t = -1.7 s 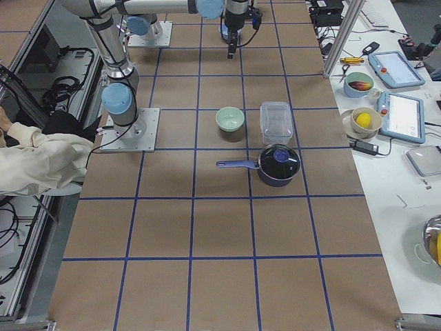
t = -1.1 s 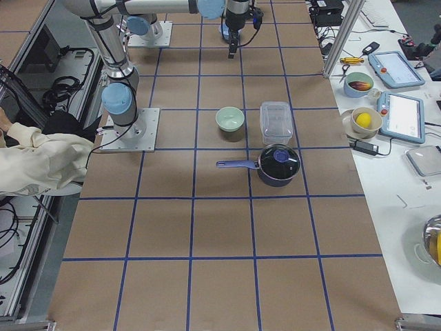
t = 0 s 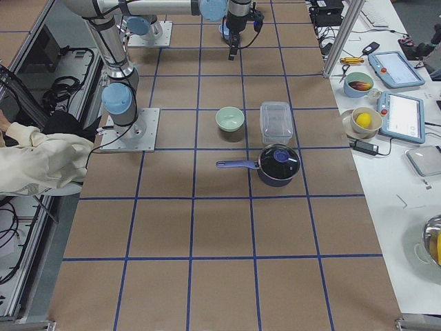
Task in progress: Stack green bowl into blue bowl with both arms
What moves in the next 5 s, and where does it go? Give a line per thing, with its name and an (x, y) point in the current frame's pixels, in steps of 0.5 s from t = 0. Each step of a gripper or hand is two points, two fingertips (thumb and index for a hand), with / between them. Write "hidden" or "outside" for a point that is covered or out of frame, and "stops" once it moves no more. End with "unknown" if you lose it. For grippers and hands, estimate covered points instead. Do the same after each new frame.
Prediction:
blue bowl: (231, 32) (231, 32) (231, 32) (231, 32) (231, 32) (231, 32) (231, 32) (231, 32) (232, 32) (240, 31) (242, 41)
robot's left gripper: outside/(226, 2) outside/(226, 2) outside/(226, 2) outside/(230, 4) (228, 5)/(230, 13) (229, 11)/(232, 19) (228, 17)/(230, 24) (226, 21)/(228, 28) (228, 23)/(228, 23) (237, 19)/(237, 20) (240, 36)/(240, 36)

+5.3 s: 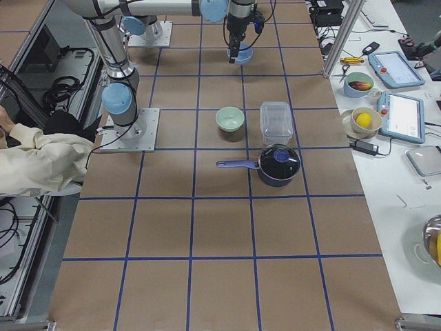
green bowl: (229, 119) (229, 119) (229, 119) (229, 119) (229, 119) (229, 119) (229, 119) (231, 118) (235, 117) (238, 113) (246, 83)
blue bowl: (240, 54) (235, 66) (235, 67) (235, 67) (235, 67) hidden hidden hidden hidden hidden hidden
hand on the right: (0, 113)/(1, 108) (0, 114)/(1, 108) (0, 114)/(1, 108) (0, 114)/(1, 108) (0, 114)/(1, 108) (0, 114)/(1, 108) (0, 113)/(1, 108) (0, 111)/(2, 105) (0, 108)/(5, 101) (1, 105)/(8, 98) (11, 105)/(16, 97)
robot's left gripper: (236, 47)/(236, 47) (232, 58)/(232, 58) (234, 57)/(235, 60) (241, 40)/(243, 48) (247, 16)/(248, 25) stops
robot's right gripper: (231, 50)/(232, 63) (231, 50)/(231, 63) (231, 50)/(231, 63) (231, 51)/(231, 64) (237, 64)/(238, 77) (243, 94)/(243, 106) (240, 106)/(237, 116) (236, 110)/(233, 119) (234, 116)/(233, 118) (242, 103)/(242, 104) (253, 71)/(253, 71)

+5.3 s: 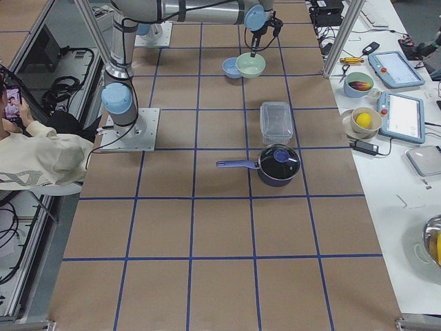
green bowl: (251, 66) (245, 63) (239, 60) (236, 59) (236, 61) stops
hand on the right: (17, 105)/(21, 97) (27, 90)/(32, 84) (37, 76)/(43, 71) (42, 68)/(48, 65) outside outside outside outside outside outside outside
robot's left gripper: (246, 15)/(247, 24) (249, 10)/(250, 19) (249, 8)/(250, 17) (249, 8)/(250, 18) (249, 8)/(250, 18) (248, 5)/(249, 15) (240, 3)/(241, 13) outside/(232, 10) outside/(229, 2) stops
robot's right gripper: (252, 56)/(252, 56) (247, 46)/(247, 47) (240, 48)/(240, 49) (237, 52)/(237, 52) (238, 48)/(236, 54) (239, 37)/(237, 47) (240, 36)/(241, 47) (239, 39)/(242, 51) (238, 40)/(242, 53) (235, 40)/(237, 54) (232, 38)/(232, 52)

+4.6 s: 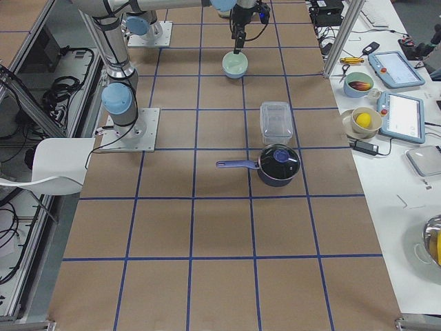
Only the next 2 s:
robot's right gripper: (234, 40)/(236, 53) (231, 40)/(231, 53) (227, 42)/(227, 55) stops

